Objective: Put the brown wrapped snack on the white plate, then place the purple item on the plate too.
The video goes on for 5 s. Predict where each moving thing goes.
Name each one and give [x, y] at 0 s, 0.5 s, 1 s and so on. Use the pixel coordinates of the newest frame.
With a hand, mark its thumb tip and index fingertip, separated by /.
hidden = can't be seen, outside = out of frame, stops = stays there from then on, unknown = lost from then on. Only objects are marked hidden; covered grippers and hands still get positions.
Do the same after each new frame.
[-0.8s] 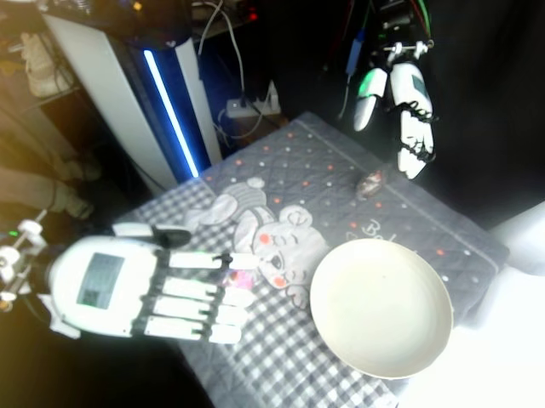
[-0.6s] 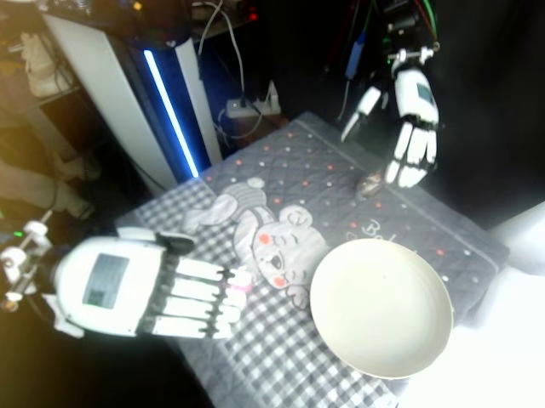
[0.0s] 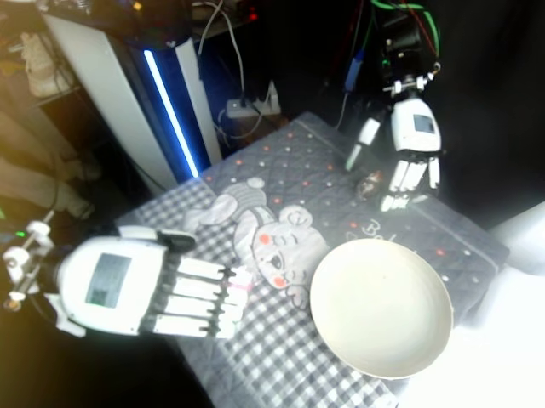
brown wrapped snack: [370, 184] [379, 184] [386, 260] [388, 287] [388, 287] [388, 287] [388, 287] hidden hidden [403, 284] [403, 284]
purple wrapped candy: [240, 279] [240, 279] [240, 279] hidden hidden hidden hidden hidden [361, 318] [358, 325] [355, 330]
left robot hand: [196, 243]/[252, 277] [197, 244]/[254, 276] [204, 241]/[262, 270] [222, 229]/[293, 245] [229, 248]/[291, 263] [235, 259]/[272, 276] [258, 256]/[299, 277] [297, 249]/[372, 275] [336, 242]/[445, 274] [306, 203]/[433, 209] [277, 177]/[409, 163]
right robot hand: [347, 169]/[383, 209] [367, 181]/[394, 197] [376, 219]/[426, 261] [348, 184]/[400, 231] [336, 146]/[383, 185] [338, 137]/[386, 173] [339, 137]/[387, 172] [337, 140]/[383, 175] [334, 142]/[379, 178] [336, 125]/[390, 154] [337, 113]/[399, 135]

